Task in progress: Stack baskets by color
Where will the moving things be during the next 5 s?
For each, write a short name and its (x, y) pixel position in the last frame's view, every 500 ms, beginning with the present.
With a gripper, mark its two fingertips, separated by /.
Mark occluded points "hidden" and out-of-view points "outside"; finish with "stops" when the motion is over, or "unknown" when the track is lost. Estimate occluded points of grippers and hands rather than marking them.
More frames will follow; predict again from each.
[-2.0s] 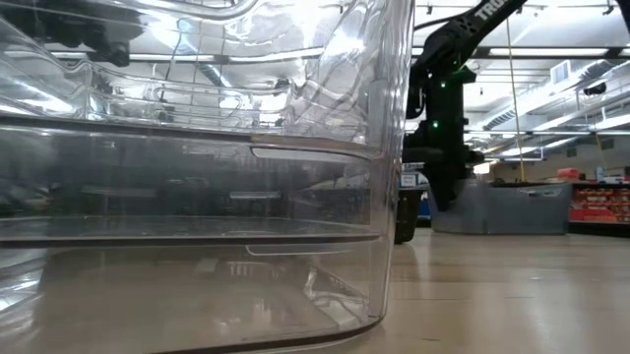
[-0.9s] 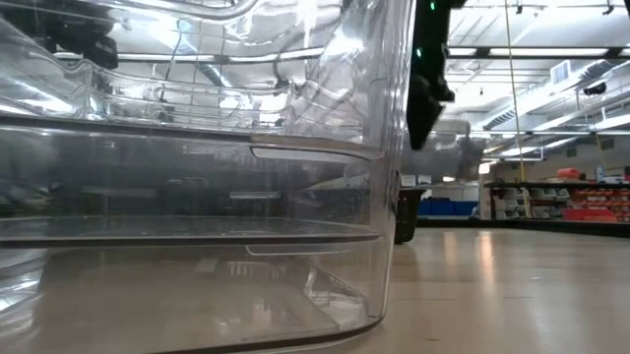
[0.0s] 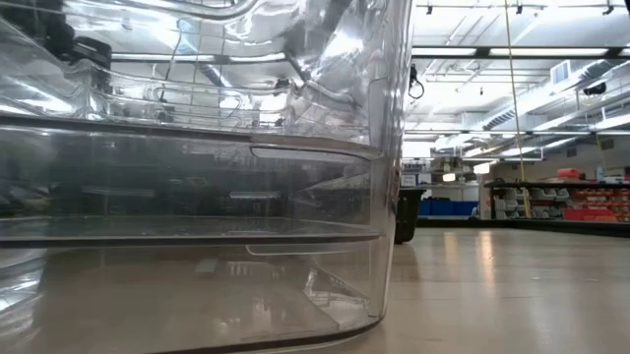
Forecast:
gray plastic basket: (333, 84) (260, 52) (200, 55) (176, 62) (168, 74) (187, 93) (204, 119) (202, 145) (200, 172) stops
black slotted basket: (374, 216) (374, 216) (374, 216) (374, 216) (374, 216) (374, 216) (386, 216) (415, 216) (445, 216) (455, 216) (455, 216)
robot's right gripper: (318, 40)/(318, 40) (239, 11)/(240, 12) outside outside (130, 9)/(130, 10) (160, 47)/(160, 48) (197, 90)/(197, 90) (224, 116)/(225, 117) (257, 138)/(258, 138) (254, 133)/(263, 140) (277, 86)/(289, 97)

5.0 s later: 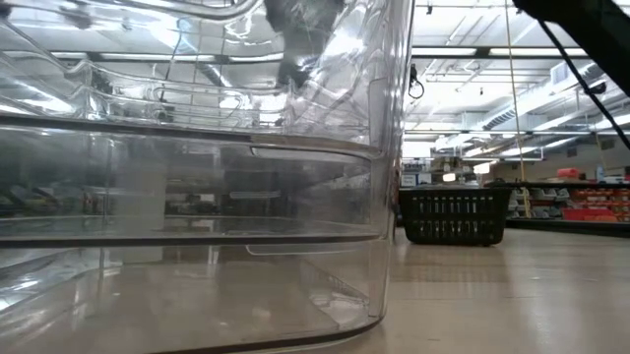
robot's right gripper: (277, 86)/(289, 97) (342, 131)/(348, 131) (340, 178)/(347, 172) (288, 170)/(296, 169) (365, 172)/(372, 172) (374, 190)/(381, 189) (374, 213)/(380, 210) (372, 214)/(374, 212) (365, 187)/(365, 187) (359, 141)/(359, 141) (354, 126)/(354, 126)

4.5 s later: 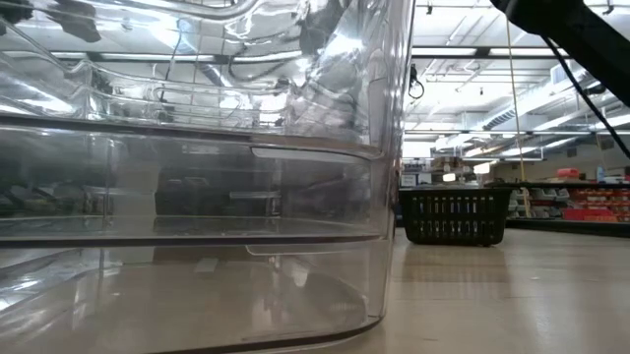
black slotted basket: (455, 216) (455, 216) (455, 216) (457, 216) (459, 216) (462, 215) (481, 215) stops
black slotted basket: (356, 208) (356, 208) (356, 208) (361, 209) (366, 210) (372, 210) (384, 211) stops
robot's left gripper: outside outside outside (111, 6)/outside (127, 53)/(114, 39) stops
robot's right gripper: (359, 141)/(359, 141) (354, 126)/(354, 126) (345, 129)/(345, 129) (350, 137)/(349, 137) (348, 154)/(347, 153) (351, 172)/(349, 172) (358, 180)/(354, 180) (356, 149)/(357, 151) (391, 154)/(392, 156) (446, 171)/(449, 171) (462, 210)/(466, 209)

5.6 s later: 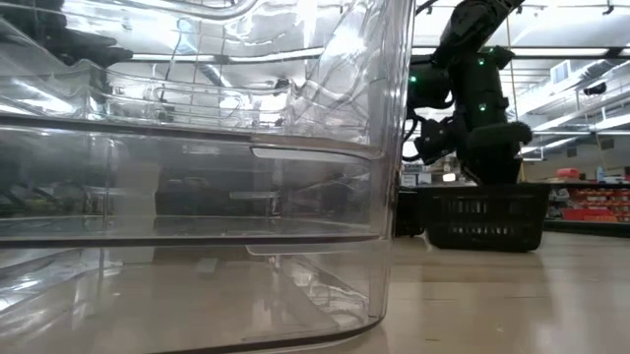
black slotted basket: (483, 217) (470, 176) (412, 98) (361, 99) (384, 150) (386, 175) (393, 189) (399, 203) stops
black slotted basket: (386, 211) (386, 211) (386, 211) (386, 211) (386, 211) (394, 212) (397, 214) stops
robot's right gripper: (492, 225)/(491, 226) (473, 177)/(473, 177) (417, 116)/(417, 116) (366, 109)/(366, 109) (378, 126)/(378, 126) (367, 149)/(367, 149) (370, 166)/(365, 164) (385, 152)/(378, 150) (384, 114)/(387, 115) (367, 99)/(373, 106) (375, 106)/(379, 115)

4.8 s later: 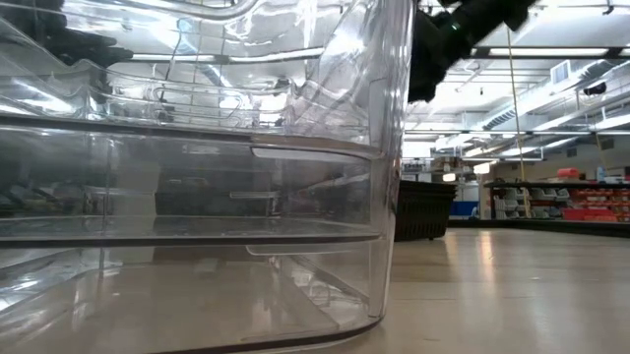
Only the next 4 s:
robot's right gripper: (367, 101)/(372, 110) (392, 89)/(391, 102) (425, 105)/(423, 121) (439, 105)/(437, 121) (438, 110)/(437, 123) stops

